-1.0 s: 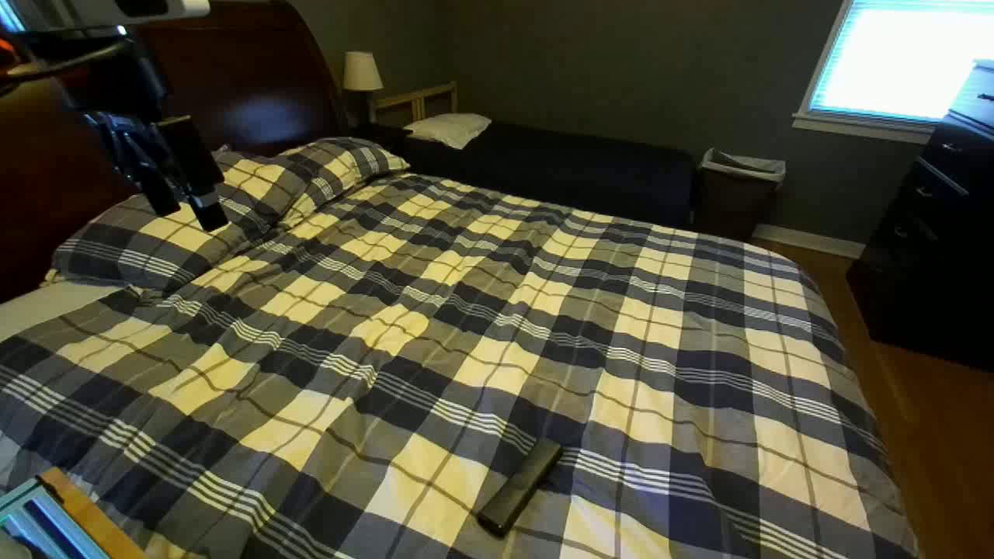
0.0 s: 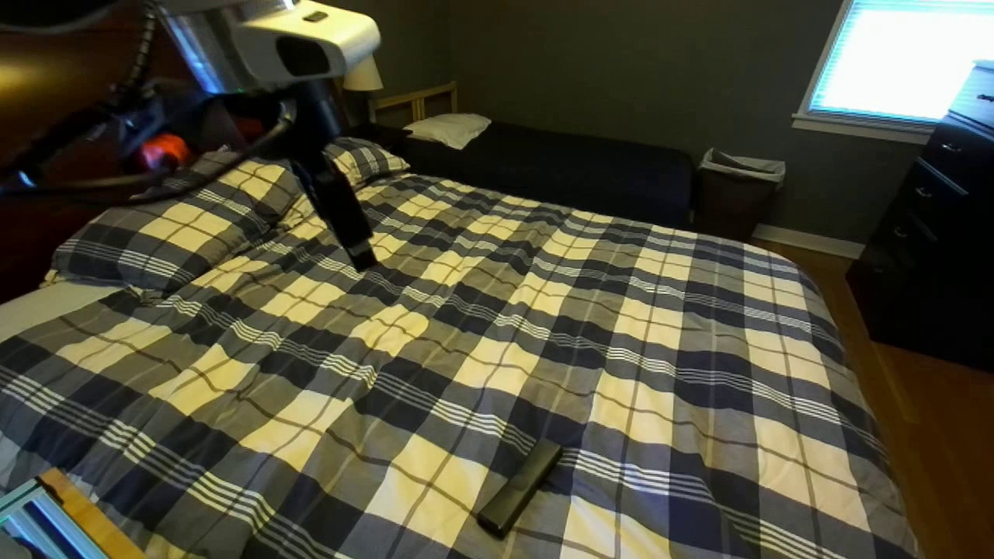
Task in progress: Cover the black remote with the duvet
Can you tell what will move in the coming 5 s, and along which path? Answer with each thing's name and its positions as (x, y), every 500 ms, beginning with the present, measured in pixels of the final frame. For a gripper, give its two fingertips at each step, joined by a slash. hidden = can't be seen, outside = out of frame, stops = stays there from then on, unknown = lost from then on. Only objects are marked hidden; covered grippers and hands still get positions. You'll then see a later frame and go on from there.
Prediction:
gripper: (370, 267)/(342, 230) (510, 441)/(491, 361) (525, 478)/(509, 390) outside/(597, 457) outside/(656, 522) outside/(676, 543) outside outside outside outside outside

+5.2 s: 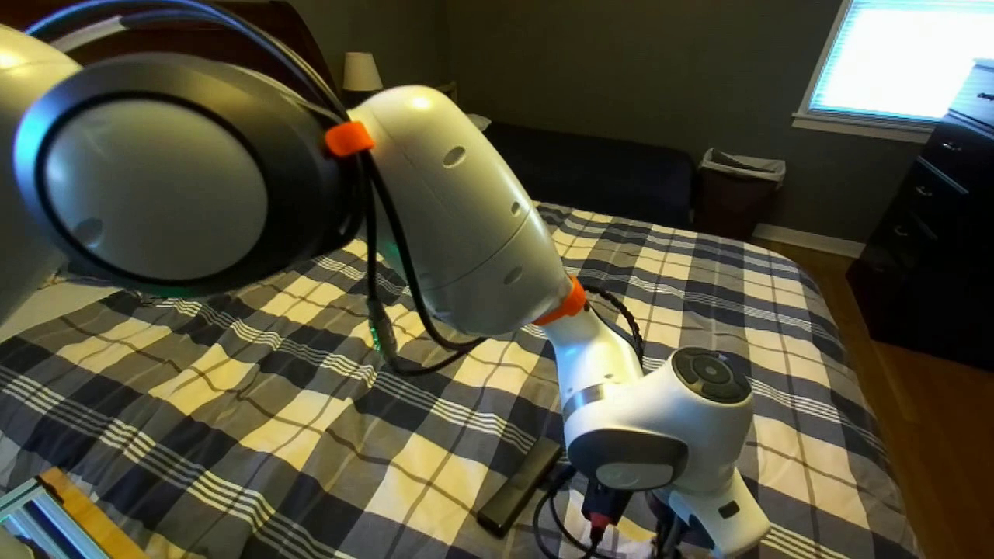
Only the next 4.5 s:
gripper: (664, 549)/(664, 549) (632, 460)/(632, 460) (585, 378)/(584, 378) (550, 347)/(549, 346) (508, 320)/(508, 320) (474, 307)/(474, 307) (465, 305)/(456, 298) (483, 323)/(450, 296) (532, 359)/(486, 325) (589, 390)/(536, 360)

